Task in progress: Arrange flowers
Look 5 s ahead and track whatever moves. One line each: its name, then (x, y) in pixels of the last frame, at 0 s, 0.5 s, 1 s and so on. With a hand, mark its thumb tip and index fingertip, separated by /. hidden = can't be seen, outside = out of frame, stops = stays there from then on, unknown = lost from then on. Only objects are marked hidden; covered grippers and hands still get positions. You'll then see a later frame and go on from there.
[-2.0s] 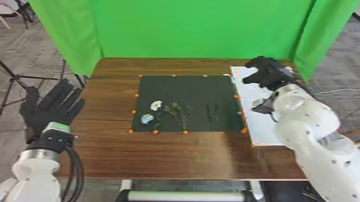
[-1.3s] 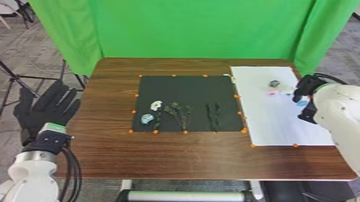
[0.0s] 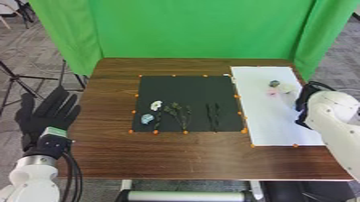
light blue flower: hidden (290, 105) (240, 88) (186, 86) (172, 94) (170, 102) (169, 105) stops
left robot hand: (27, 95)/(61, 88) (26, 95)/(60, 88) (28, 94)/(62, 87) (37, 93)/(70, 87) (44, 91)/(76, 85) (44, 90)/(76, 85) (43, 90)/(75, 85) (30, 94)/(64, 88) (31, 96)/(64, 89) (35, 95)/(68, 89) (37, 94)/(69, 88)
right robot hand: (298, 109)/(297, 103) (294, 110)/(292, 104) (243, 92)/(241, 84) (192, 90)/(189, 82) (177, 98)/(174, 90) (177, 102)/(174, 95) (178, 96)/(176, 86) (246, 79)/(251, 66) (274, 89)/(272, 84) (274, 99)/(273, 93) (258, 92)/(257, 86)

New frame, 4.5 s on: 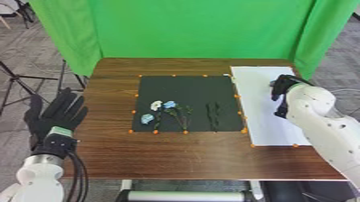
pink flower: hidden hidden (232, 79) (195, 88) (189, 98) (185, 104) stops
left robot hand: (35, 95)/(68, 89) (37, 94)/(69, 88) (38, 94)/(71, 87) (44, 91)/(76, 86) (45, 92)/(78, 87) (45, 92)/(79, 87) (41, 94)/(74, 89) stops
right robot hand: (274, 99)/(273, 93) (258, 92)/(257, 86) (242, 85)/(241, 79) (199, 91)/(197, 84) (193, 101)/(191, 94) (189, 106)/(186, 98) (201, 93)/(201, 80) (246, 85)/(248, 74) (278, 89)/(279, 81) (283, 96)/(282, 88) (286, 99)/(283, 92)

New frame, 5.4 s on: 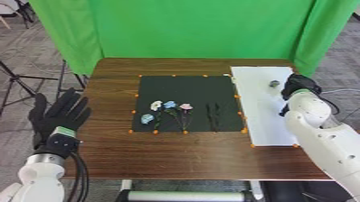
large white flower: (283, 91) (236, 78) (215, 88) (210, 97) (212, 100) stops
dark grey-blue flower: (274, 84) hidden (274, 84) (274, 84) (274, 84) (274, 84) hidden hidden (274, 85) (274, 88) (260, 91)
left robot hand: (40, 94)/(72, 89) (38, 94)/(71, 88) (40, 94)/(73, 88) (41, 94)/(74, 88) (40, 93)/(73, 88) (40, 93)/(73, 88) (40, 93)/(73, 88) (43, 91)/(76, 86) (48, 90)/(80, 85) stops
right robot hand: (285, 98)/(283, 91) (240, 81)/(237, 72) (219, 90)/(216, 81) (213, 99)/(210, 90) (214, 102)/(212, 93) (215, 102)/(212, 92) (228, 91)/(230, 78) (252, 80)/(256, 69) (270, 85)/(270, 78) (273, 93)/(272, 87) (260, 95)/(260, 88)

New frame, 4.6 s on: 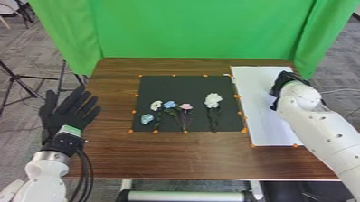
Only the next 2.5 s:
dark grey-blue flower: (274, 88) (256, 91) (226, 105) (224, 109) (226, 114) (226, 114)
left robot hand: (51, 92)/(82, 86) (47, 92)/(80, 86) (51, 90)/(82, 86) (50, 90)/(82, 85) (46, 91)/(79, 85) (36, 90)/(70, 83)
right robot hand: (273, 95)/(272, 89) (257, 95)/(257, 88) (230, 108)/(228, 100) (227, 111)/(224, 104) (228, 104)/(226, 94) (249, 77)/(245, 53)

